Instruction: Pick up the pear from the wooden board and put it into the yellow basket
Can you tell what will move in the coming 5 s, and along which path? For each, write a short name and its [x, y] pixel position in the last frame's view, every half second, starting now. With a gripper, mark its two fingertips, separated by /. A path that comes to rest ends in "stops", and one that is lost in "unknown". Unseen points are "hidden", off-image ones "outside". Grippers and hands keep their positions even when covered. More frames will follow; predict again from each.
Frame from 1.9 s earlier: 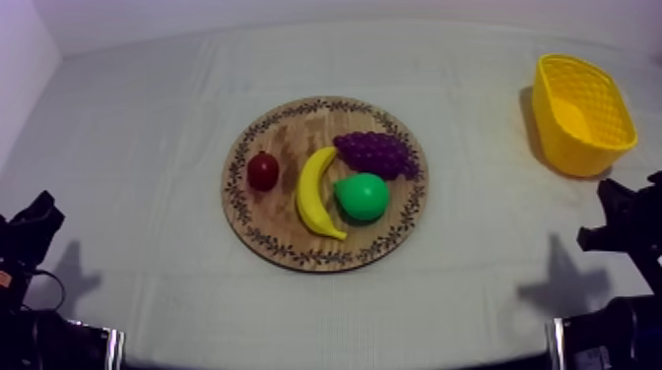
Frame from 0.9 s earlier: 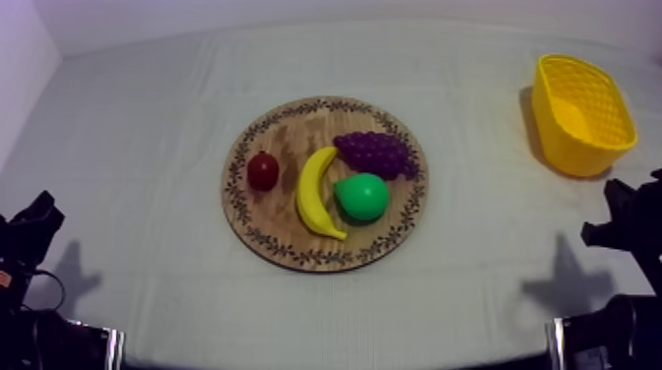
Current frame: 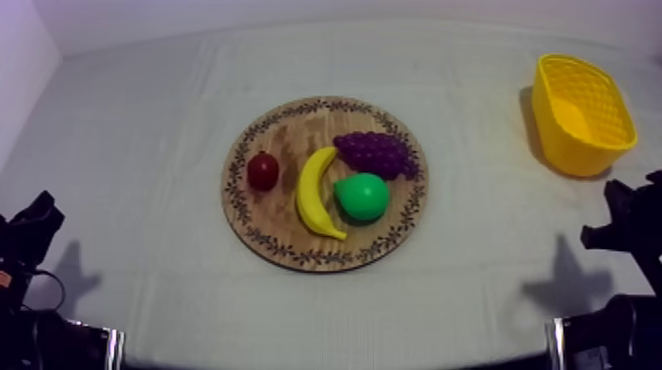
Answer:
robot's right gripper: [610, 183]/[611, 183] [608, 178]/[608, 178] [629, 106]/[630, 106] [531, 18]/[531, 18] [405, 131]/[420, 110] [381, 177]/[414, 129] [368, 201]/[401, 143] [358, 213]/[391, 158] [356, 223]/[388, 169] [351, 223]/[383, 171] [348, 219]/[377, 172]

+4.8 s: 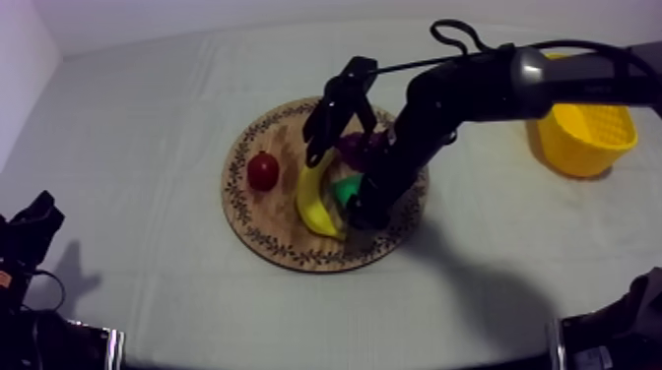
green toy pear: [359, 196] [358, 196] [366, 193] [464, 60] [567, 40] [606, 78] [592, 95] [566, 100] [563, 104] [566, 108] [568, 111]
robot's right gripper: [348, 220]/[380, 170] [350, 214]/[373, 176] [354, 213]/[377, 176] [407, 82]/[445, 56] [562, 27]/[604, 31] [572, 81]/[612, 87] [566, 92]/[609, 99] [561, 91]/[615, 101] [562, 94]/[610, 101] [589, 87]/[595, 88] [600, 99]/[601, 99]

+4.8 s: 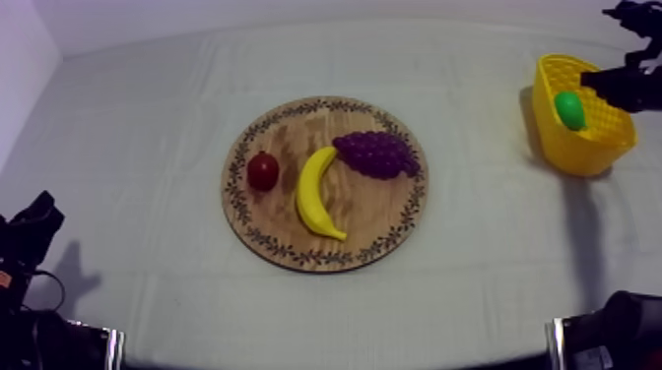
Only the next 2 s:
robot's right gripper: [592, 89]/[594, 89] [616, 128]/[617, 129] [615, 169]/[616, 169] [604, 188]/[605, 188] [602, 184]/[603, 184]

